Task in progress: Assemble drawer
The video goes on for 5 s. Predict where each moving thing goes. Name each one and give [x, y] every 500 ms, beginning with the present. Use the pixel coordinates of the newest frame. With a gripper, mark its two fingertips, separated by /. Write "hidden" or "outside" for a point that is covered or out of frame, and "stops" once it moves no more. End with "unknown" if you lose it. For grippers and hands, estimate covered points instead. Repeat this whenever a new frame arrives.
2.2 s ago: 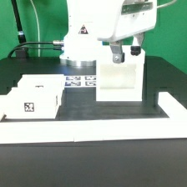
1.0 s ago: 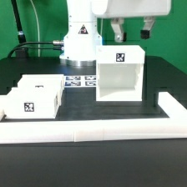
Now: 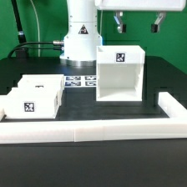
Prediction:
white drawer housing: [120, 73] [120, 73] [120, 73] [120, 73] [120, 73] [122, 73] [123, 75] [123, 80] [124, 87] [118, 86] [114, 85]
gripper: [125, 32]/[152, 32] [125, 34]/[151, 34] [127, 41]/[153, 39] [129, 52]/[154, 50] [133, 55]/[148, 54] [140, 55]/[141, 55] [140, 55]/[141, 55] [140, 61]/[142, 61] [141, 64]/[143, 64] stops

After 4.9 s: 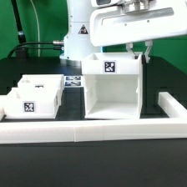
white drawer housing: [113, 86] [117, 83] [122, 82] [127, 81] [129, 80] [135, 85] [146, 90] [148, 90] [149, 90] stops
gripper: [140, 64]/[142, 64] [143, 62]/[145, 62] [145, 60]/[147, 60] [144, 61]/[145, 61] [144, 61]/[145, 60] [152, 64]/[153, 64] [166, 69]/[167, 69] [171, 70]/[172, 69] [166, 71]/[178, 69] [162, 68]/[179, 64] [151, 55]/[170, 48]

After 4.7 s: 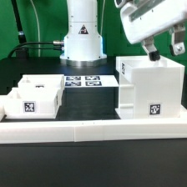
gripper: [154, 58]/[173, 51] [145, 59]/[170, 54] [126, 50]/[160, 44] [117, 53]/[150, 48] [87, 53]/[119, 49] [77, 55]/[109, 52] [55, 74]/[86, 73] [55, 76]/[86, 75] [44, 86]/[74, 85] [41, 97]/[70, 97] [41, 103]/[70, 103]

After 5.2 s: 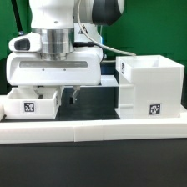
white drawer with knob: [32, 103] [32, 103] [34, 100] [40, 93] [45, 90] [49, 93] [55, 97] [67, 98] [72, 99] [78, 100] [82, 101]
gripper: [40, 103]/[69, 103] [53, 103]/[57, 103] [54, 103]/[56, 103] [66, 90]/[67, 90] [66, 89]/[68, 89] [65, 90]/[67, 90] [63, 91]/[65, 91] [66, 92]/[66, 92] [69, 95]/[69, 94] [69, 95]/[69, 95] [71, 97]/[71, 96]

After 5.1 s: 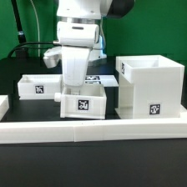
white drawer with knob: [83, 101] [90, 102] [94, 104] [98, 107] [101, 108] [101, 108] [103, 109] [105, 109] [106, 109] [103, 109] [96, 109]
gripper: [74, 97]/[74, 96] [77, 97]/[77, 97] [82, 101]/[82, 100] [85, 104]/[85, 103] [90, 104]/[90, 104] [88, 105]/[87, 104] [90, 106]/[90, 105] [92, 106]/[92, 105] [92, 106]/[92, 105] [91, 104]/[91, 104] [83, 105]/[83, 104]

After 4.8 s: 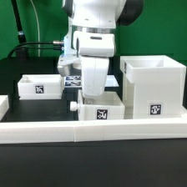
white drawer with knob: [101, 109] [89, 109] [83, 109] [83, 108] [82, 108] [86, 108] [92, 108] [101, 107] [104, 107] [108, 108] [110, 109]
gripper: [88, 105]/[87, 104] [72, 105]/[72, 104] [73, 105]/[73, 105] [80, 103]/[80, 102] [80, 102]/[80, 102] [77, 103]/[77, 103] [84, 103]/[84, 103] [92, 104]/[92, 104] [93, 105]/[93, 104] [97, 105]/[97, 104] [97, 105]/[97, 104]

